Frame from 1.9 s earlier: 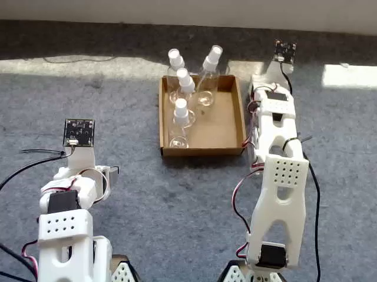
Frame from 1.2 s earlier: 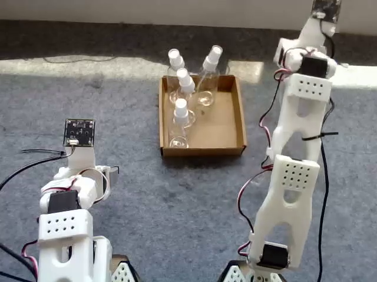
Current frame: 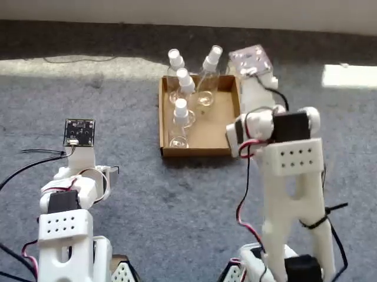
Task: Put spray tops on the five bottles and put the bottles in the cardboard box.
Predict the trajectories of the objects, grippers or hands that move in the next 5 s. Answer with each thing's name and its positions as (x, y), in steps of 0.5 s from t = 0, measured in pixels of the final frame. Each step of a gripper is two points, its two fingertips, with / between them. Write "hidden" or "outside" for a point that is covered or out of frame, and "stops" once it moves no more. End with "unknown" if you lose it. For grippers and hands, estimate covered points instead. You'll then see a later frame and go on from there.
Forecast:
clear plastic bottle: (284, 153) (284, 153) (284, 153) (284, 153) (284, 153) (284, 155) (292, 155) (304, 155) (307, 155) (310, 155) (311, 155)
right gripper: (258, 148)/(269, 145) (187, 186)/(195, 179) (162, 194)/(171, 186) (242, 154)/(257, 152) (282, 137)/(303, 143) (285, 143)/(309, 154) (284, 148)/(311, 156) (284, 151)/(315, 153) (287, 155)/(317, 156) (294, 152)/(319, 155) (292, 153)/(318, 157)

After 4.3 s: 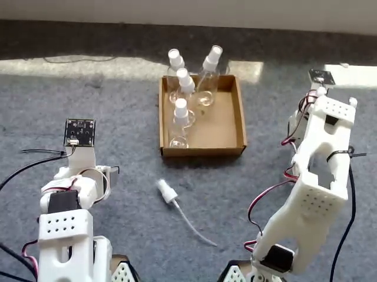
clear plastic bottle: (310, 155) (310, 155) (312, 155) (301, 142) (291, 138) (286, 169) (287, 170) (287, 170) (287, 170) (287, 170) hidden
left gripper: (82, 175)/(89, 175) (82, 175)/(89, 175) (87, 176)/(94, 176) (119, 179)/(125, 181) (143, 183)/(151, 186) (139, 193)/(150, 196) (145, 197)/(164, 201) (142, 197)/(162, 201) (139, 197)/(159, 201) (135, 197)/(157, 201) (138, 194)/(151, 206)
right gripper: (294, 152)/(320, 155) (293, 153)/(318, 157) (289, 154)/(318, 157) (282, 146)/(308, 143) (276, 144)/(300, 136) (277, 166)/(299, 157) (279, 168)/(300, 159) stops

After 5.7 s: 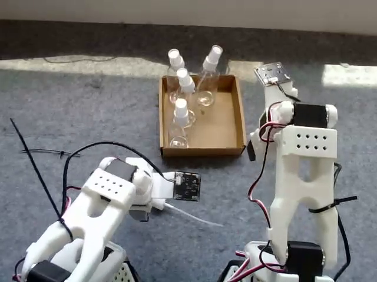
white spray top with tube: (173, 208) (173, 208) (169, 206) (150, 192) (133, 168) (131, 176) stops
left gripper: (143, 189)/(141, 212) (147, 194)/(145, 210) (147, 196)/(144, 206) (127, 185)/(127, 195) (107, 164)/(110, 174) (100, 168)/(111, 179) (91, 166)/(125, 163) (93, 177)/(131, 172) (98, 165)/(126, 165) (96, 173)/(123, 173) (102, 180)/(127, 183)

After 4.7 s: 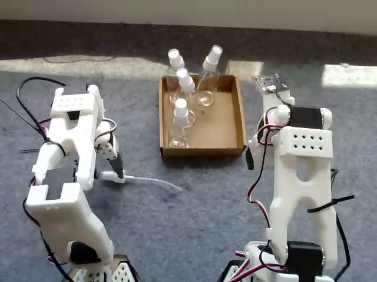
white spray top with tube: (133, 178) (131, 172) (124, 161) (122, 162) (111, 162) (101, 162) (124, 145) (156, 123) (189, 101) (197, 108) (200, 122)
clear plastic bottle: hidden hidden hidden hidden hidden (287, 191) (263, 186) (232, 180) (201, 174) stops
left gripper: (95, 178)/(122, 178) (102, 174)/(126, 180) (95, 150)/(116, 157) (85, 152)/(111, 150) (87, 151)/(109, 150) (89, 150)/(107, 150) (117, 127)/(137, 131) (151, 99)/(174, 106) (185, 71)/(212, 82) (194, 81)/(219, 91) (196, 99)/(220, 109)
right gripper: (275, 173)/(298, 167) (275, 173)/(298, 167) (275, 173)/(298, 167) (276, 173)/(298, 167) (278, 175)/(300, 169) (280, 178)/(302, 172) (253, 174)/(275, 166) (218, 169)/(240, 159) (184, 164)/(205, 151) (179, 163)/(201, 149) (182, 164)/(204, 149)

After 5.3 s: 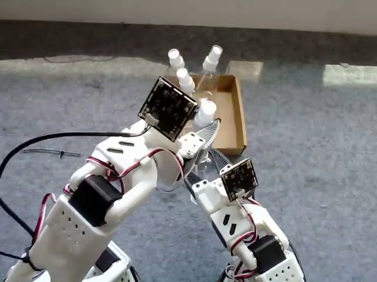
white spray top with tube: (202, 130) (201, 137) (202, 138) (202, 143) (202, 147) (201, 151) (203, 148) (216, 118) (228, 89) (230, 70) (227, 93)
clear plastic bottle: (199, 175) (199, 175) (199, 175) (199, 174) (200, 174) (199, 174) (202, 169) (214, 141) (226, 113) (225, 95) (223, 115)
left gripper: (197, 110)/(220, 119) (197, 118)/(218, 127) (197, 119)/(218, 128) (196, 121)/(220, 132) (192, 121)/(216, 132) (186, 119)/(207, 129) (174, 121)/(191, 129) (137, 138)/(149, 143) (99, 155)/(107, 156) (91, 159)/(99, 159) (91, 159)/(99, 159)
right gripper: (184, 164)/(206, 149) (184, 164)/(206, 149) (185, 164)/(207, 149) (185, 164)/(209, 149) (184, 164)/(210, 149) (183, 164)/(208, 148) (184, 158)/(209, 142) (199, 127)/(224, 117) (214, 97)/(239, 91) (211, 75)/(241, 70) (212, 95)/(238, 91)

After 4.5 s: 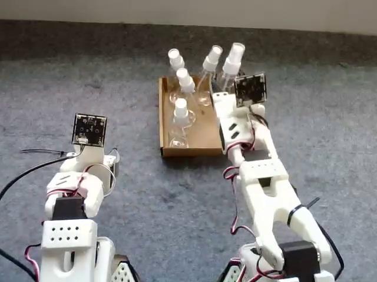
white spray top with tube: (230, 70) (227, 93) (229, 95) (231, 95) (233, 94) (236, 94) (238, 98) (238, 100) stops
clear plastic bottle: (225, 95) (223, 115) stops
right gripper: (211, 75)/(241, 70) (212, 95)/(238, 91) (213, 96)/(240, 94) (215, 96)/(241, 93) (217, 95)/(243, 92) (218, 94)/(247, 91) (219, 94)/(254, 90) (219, 94)/(258, 89) (218, 95)/(259, 88) (216, 94)/(259, 87) (216, 93)/(263, 86)

